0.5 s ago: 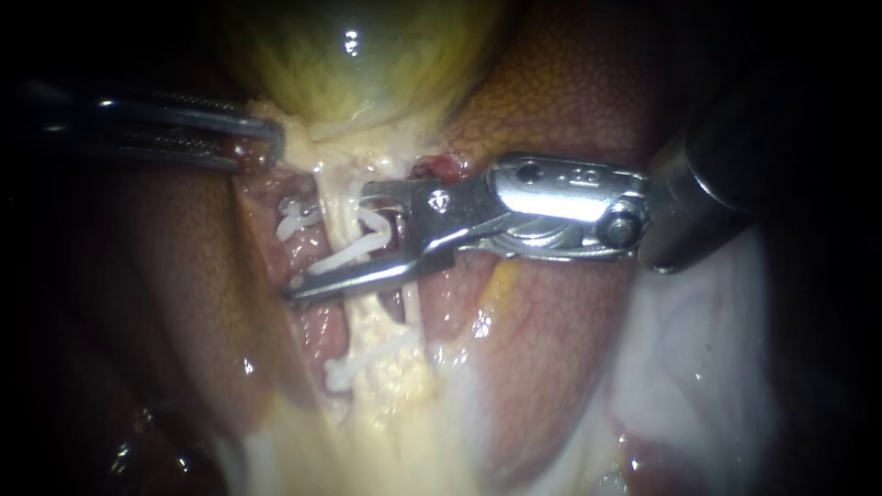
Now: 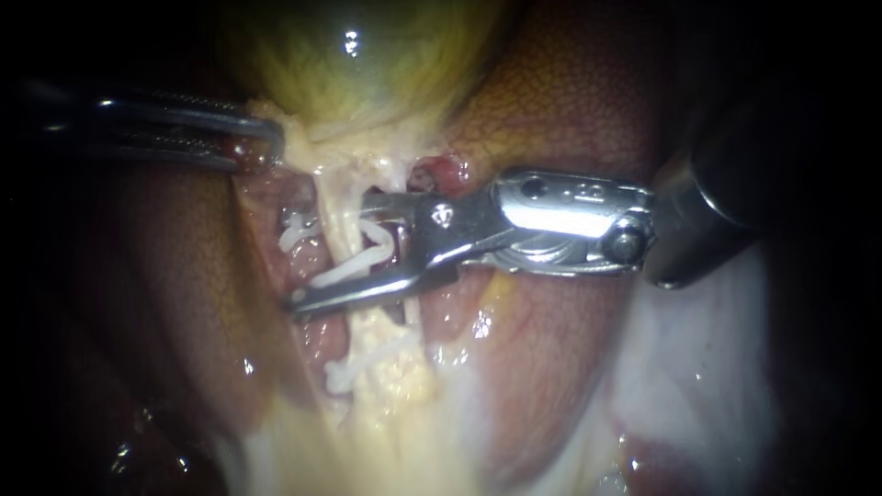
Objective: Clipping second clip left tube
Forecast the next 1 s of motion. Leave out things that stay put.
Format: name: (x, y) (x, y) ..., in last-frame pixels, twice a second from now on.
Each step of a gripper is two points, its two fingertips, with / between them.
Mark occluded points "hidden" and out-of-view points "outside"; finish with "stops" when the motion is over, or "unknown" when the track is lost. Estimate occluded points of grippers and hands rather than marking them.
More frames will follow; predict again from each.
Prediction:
white surgical clip: (340, 252) (342, 316) (347, 354)
right gripper: (284, 218)/(285, 307) (283, 292)/(287, 376) (281, 332)/(298, 412)

